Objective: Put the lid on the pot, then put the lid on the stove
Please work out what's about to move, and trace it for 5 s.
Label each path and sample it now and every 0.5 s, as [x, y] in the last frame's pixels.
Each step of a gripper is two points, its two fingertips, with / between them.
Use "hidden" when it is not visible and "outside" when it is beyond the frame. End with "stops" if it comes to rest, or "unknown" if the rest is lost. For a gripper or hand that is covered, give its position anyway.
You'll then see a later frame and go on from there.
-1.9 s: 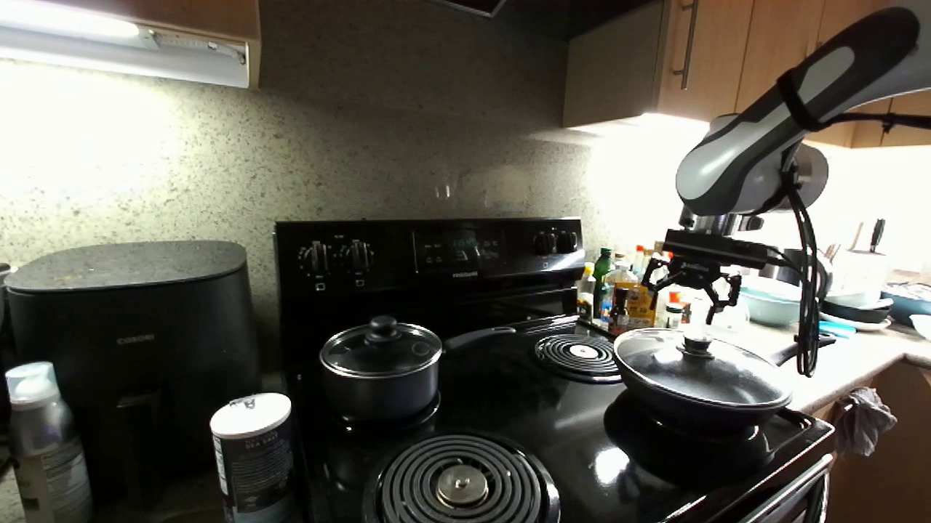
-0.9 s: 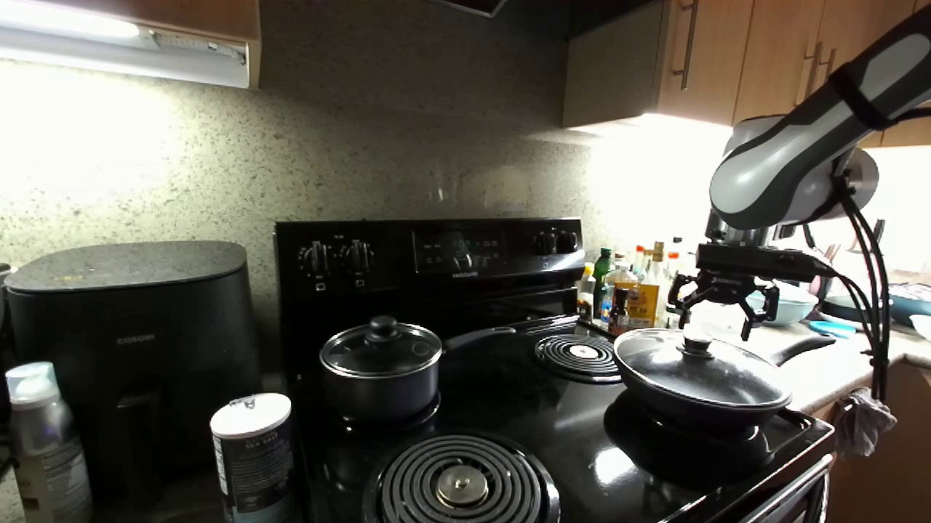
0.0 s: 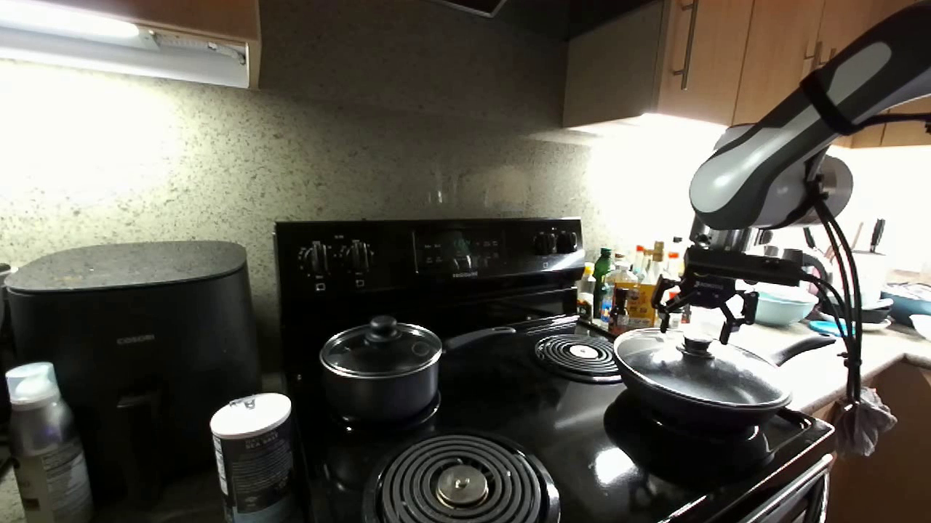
large glass lid with knob: [701, 366] [701, 366] [700, 366] [700, 366] [700, 366] [700, 366] [698, 366] [695, 365] [695, 361] [693, 355] [679, 370]

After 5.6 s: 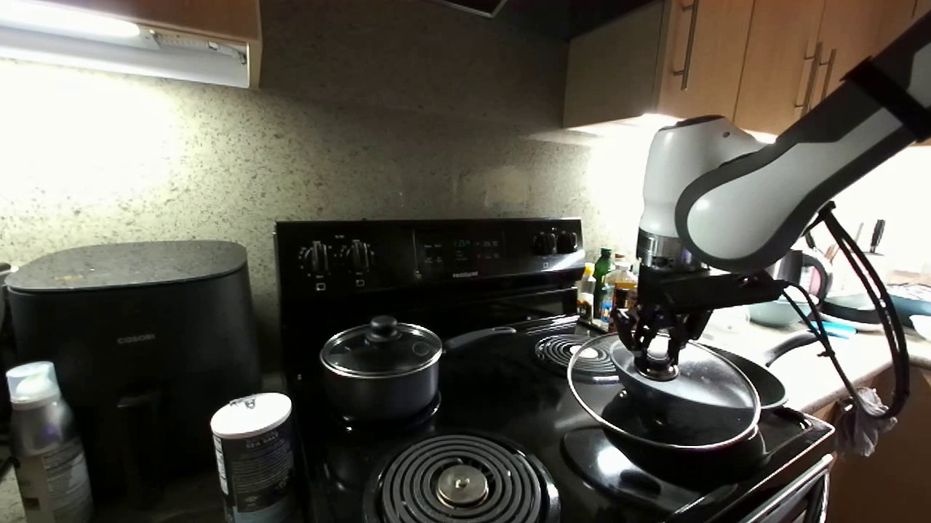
large glass lid with knob: [663, 389] [655, 400] [623, 414] [602, 428] [596, 436] [585, 443] [575, 440] [564, 452] [569, 446] [575, 438] [577, 433]
gripper: [670, 362]/[642, 366] [662, 370]/[633, 376] [627, 378]/[602, 391] [603, 387]/[579, 405] [598, 394]/[574, 413] [586, 398]/[564, 419] [574, 396]/[554, 418] [568, 414]/[545, 430] [571, 407]/[547, 418] [581, 404]/[556, 414] [590, 404]/[565, 411]

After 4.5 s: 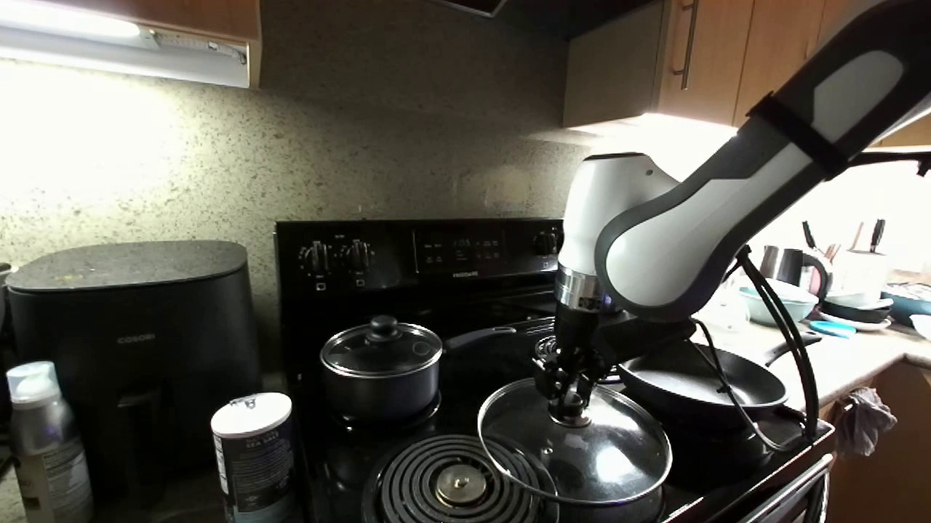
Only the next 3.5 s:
large glass lid with knob: [575, 439] [577, 433] [579, 427] [580, 422] stops
gripper: [579, 405]/[555, 415] [590, 404]/[565, 411] [590, 403]/[564, 409] [587, 394]/[562, 398] [590, 396]/[559, 401] [594, 390]/[546, 400] [570, 323]/[521, 338] [588, 307]/[535, 322]

